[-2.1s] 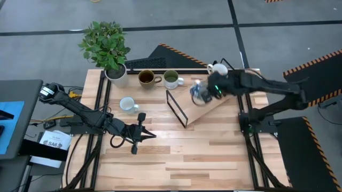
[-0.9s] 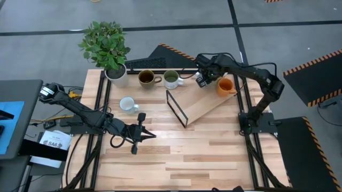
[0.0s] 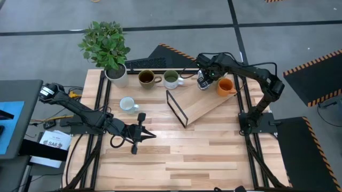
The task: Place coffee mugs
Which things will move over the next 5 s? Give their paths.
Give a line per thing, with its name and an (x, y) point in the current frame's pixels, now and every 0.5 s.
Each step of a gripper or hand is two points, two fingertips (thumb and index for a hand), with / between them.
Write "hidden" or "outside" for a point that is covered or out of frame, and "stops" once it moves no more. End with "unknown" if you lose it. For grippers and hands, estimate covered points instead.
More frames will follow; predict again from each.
plain white mug: (128, 106) (128, 106) (128, 106) (128, 106) (128, 106) (128, 106) (128, 106) (128, 106) (130, 106) (135, 111) (143, 127)
robot's left gripper: (156, 136)/(156, 136) (156, 136)/(156, 136) (156, 136)/(156, 136) (157, 130)/(157, 130) (149, 110)/(150, 111) (133, 99)/(135, 102) (127, 101)/(127, 101) (131, 105)/(131, 105) (131, 108)/(131, 108) (140, 115)/(140, 115) (150, 129)/(150, 129)
robot's right gripper: (210, 80)/(214, 78) (211, 76)/(215, 73) (211, 92)/(215, 88) (200, 111)/(202, 106) stops

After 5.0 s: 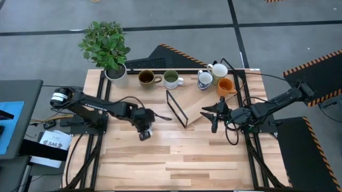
plain white mug: (143, 127) (154, 137) (170, 143) (182, 146) (186, 146) (190, 146) (192, 147) (192, 147) (192, 146) (194, 145) (195, 144)
robot's left gripper: (150, 129)/(150, 129) (160, 139)/(160, 139) (177, 148)/(177, 148) (191, 147)/(191, 147) (202, 140)/(202, 140) (186, 131)/(186, 131) (174, 142)/(174, 142) (163, 134)/(163, 134) (157, 131)/(157, 131) stops
robot's right gripper: (200, 112)/(202, 108) (200, 112)/(202, 108) (200, 112)/(202, 108) (200, 112)/(202, 108) (200, 112)/(202, 108) (200, 112)/(202, 108) (197, 125)/(197, 121) (197, 137)/(198, 132) (193, 143)/(194, 139) (194, 145)/(195, 141) (197, 140)/(197, 140)

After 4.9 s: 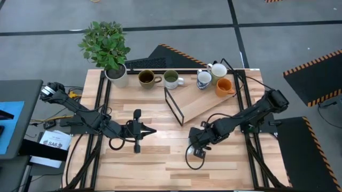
plain white mug: (194, 144) (196, 143) (196, 143) (196, 143) (196, 143) (196, 142) (202, 137) (209, 105) (210, 100) (210, 96) (211, 93)
robot's right gripper: (196, 143)/(196, 142) (202, 119)/(202, 119) (199, 143)/(200, 139) (196, 140)/(198, 134) (197, 137)/(199, 131) (198, 136)/(199, 131) (205, 130)/(206, 129) (217, 99)/(218, 99) (218, 93)/(219, 92) (217, 92)/(219, 91) (217, 90)/(220, 89)

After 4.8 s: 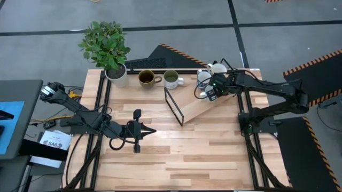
olive brown mug: (148, 79) (148, 79) (148, 79) (148, 79) (148, 79) (148, 79) (148, 79) (146, 79) (146, 86) (151, 110) (162, 123)
robot's left gripper: (157, 131)/(157, 131) (157, 130)/(157, 130) (156, 130)/(156, 130) (157, 124)/(157, 124) (148, 87)/(150, 89) (148, 80)/(151, 85) (149, 80)/(152, 85) (147, 82)/(150, 86) (145, 90)/(146, 90) (151, 118)/(152, 119) (167, 116)/(167, 117)
robot's right gripper: (216, 91)/(219, 90) (217, 86)/(220, 84) (197, 91)/(199, 88) (191, 110)/(192, 106) stops

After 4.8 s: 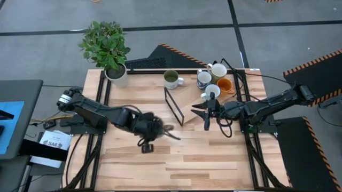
olive brown mug: (158, 129) (168, 114) (178, 99) (186, 88) (187, 89) (187, 88) stops
robot's left gripper: (158, 134)/(158, 135) (171, 86)/(171, 86) (186, 87)/(186, 88) (188, 94)/(188, 94) (188, 95)/(188, 96) (190, 94)/(189, 95) (191, 91)/(191, 94) (192, 88)/(192, 94) (179, 69)/(180, 76) (180, 78)/(181, 84) (168, 71)/(170, 76)
robot's right gripper: (191, 110)/(192, 106) (191, 110)/(192, 106) (197, 116)/(197, 112) stops

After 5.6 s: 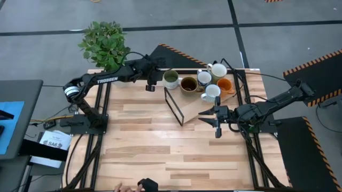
green and white mug: (172, 79) (172, 79) (172, 79) (172, 79) (174, 79) (173, 79) (173, 79) (173, 79) (170, 79) (166, 80) (158, 84)
human hand: (141, 185)/(129, 188) (149, 184)/(138, 186) (149, 182)/(138, 185) (147, 178)/(138, 181) (150, 178)/(140, 181) (150, 182)/(140, 184) (149, 180)/(140, 182) (152, 179)/(142, 180) (148, 185)/(137, 184) (144, 190)/(132, 188) outside
robot's left gripper: (161, 73)/(160, 78) (167, 78)/(165, 83) (166, 72)/(165, 78) (165, 70)/(164, 76) (167, 74)/(165, 79) (167, 74)/(165, 79) (166, 76)/(164, 81) (167, 76)/(165, 81) (166, 81)/(166, 82) (162, 84)/(162, 84) (151, 89)/(151, 89)

